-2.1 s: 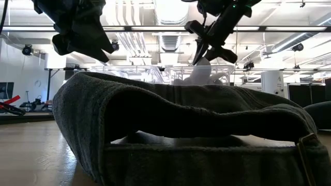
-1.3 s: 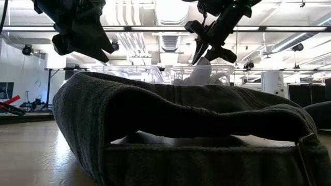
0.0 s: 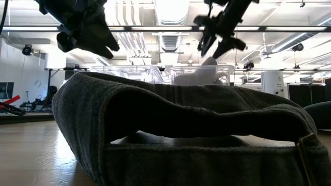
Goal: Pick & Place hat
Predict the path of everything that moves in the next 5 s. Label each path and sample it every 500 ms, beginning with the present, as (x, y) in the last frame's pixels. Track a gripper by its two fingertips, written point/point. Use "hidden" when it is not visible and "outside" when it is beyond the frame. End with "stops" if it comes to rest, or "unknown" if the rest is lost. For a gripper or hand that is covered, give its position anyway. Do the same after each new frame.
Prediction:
dark green cap with buckle: (190, 132) (190, 132) (173, 132) (130, 132) (99, 123) (113, 118) (105, 123) (76, 128) (67, 124) (65, 123) (78, 131)
robot's left gripper: (113, 57)/(119, 49) (117, 54)/(123, 41) (122, 80)/(128, 65) (111, 105)/(120, 84) (92, 130)/(101, 125) (111, 86)/(123, 76) (141, 89)/(154, 78) (47, 161)/(32, 168) (110, 82)/(98, 92) (113, 76)/(124, 69) (145, 118)/(156, 114)
robot's right gripper: (202, 57)/(210, 62) (217, 29)/(225, 38) (229, 48)/(237, 60) (218, 104)/(228, 117) (197, 61)/(204, 96) (170, 64)/(182, 80) (193, 70)/(203, 79) (201, 77)/(210, 85) (211, 76)/(219, 87) (204, 77)/(212, 87) (205, 75)/(213, 87)

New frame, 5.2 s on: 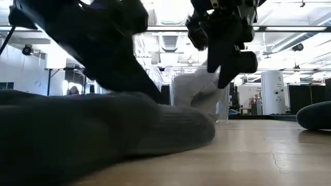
dark green cap with buckle: (85, 134) (87, 132) (88, 131) (93, 125) (114, 87) (136, 11) (155, 39) (145, 62) (134, 85) (128, 98) (128, 98)
robot's left gripper: (162, 102)/(167, 98) (128, 44)/(127, 30) (98, 98)/(94, 85) (119, 137)/(119, 132) (144, 51)/(148, 36) outside outside outside outside outside (116, 17)/(117, 4)
robot's right gripper: (212, 72)/(220, 86) (191, 76)/(203, 97) (199, 92)/(211, 111) (172, 92)/(184, 117) (170, 68)/(171, 74) outside (162, 29)/(162, 29) (140, 67)/(141, 68) (146, 61)/(153, 66) (191, 22)/(195, 29) (316, 26)/(315, 35)

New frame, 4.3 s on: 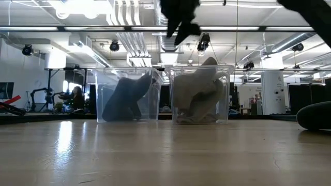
dark green cap with buckle: (128, 98) (128, 98) (128, 98) (128, 98) (128, 98) (128, 98) (128, 98) (129, 99) (132, 100) (134, 101) (135, 101)
black cap: (321, 116) (321, 116) (321, 116) (321, 116) (316, 113) (262, 83) (175, 36) (135, 35) (131, 72) (131, 84) (131, 88)
robot's left gripper: outside (113, 10)/outside (116, 18)/(118, 5) (115, 18)/(117, 6) (115, 18)/(117, 6) outside outside outside outside outside outside
robot's right gripper: (167, 41)/(174, 47) (252, 13)/(254, 23) outside outside outside (233, 11)/(233, 11) outside (146, 18)/(146, 18) (142, 53)/(142, 53) (142, 70)/(142, 70) (139, 70)/(142, 73)

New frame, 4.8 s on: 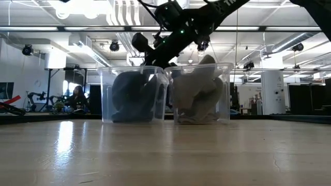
robot's left gripper: outside outside outside (111, 1)/outside (90, 35)/(84, 21) (83, 42)/(77, 28) (81, 44)/(75, 30) (79, 46)/(73, 32) stops
robot's right gripper: (139, 77)/(140, 78) (142, 56)/(148, 61) (177, 1)/(181, 10) (227, 22)/(230, 31) (242, 16)/(242, 27) (258, 37)/(257, 47) (264, 70)/(264, 77) (267, 59)/(265, 68) (261, 60)/(261, 68) (258, 62)/(259, 70) (258, 58)/(258, 66)

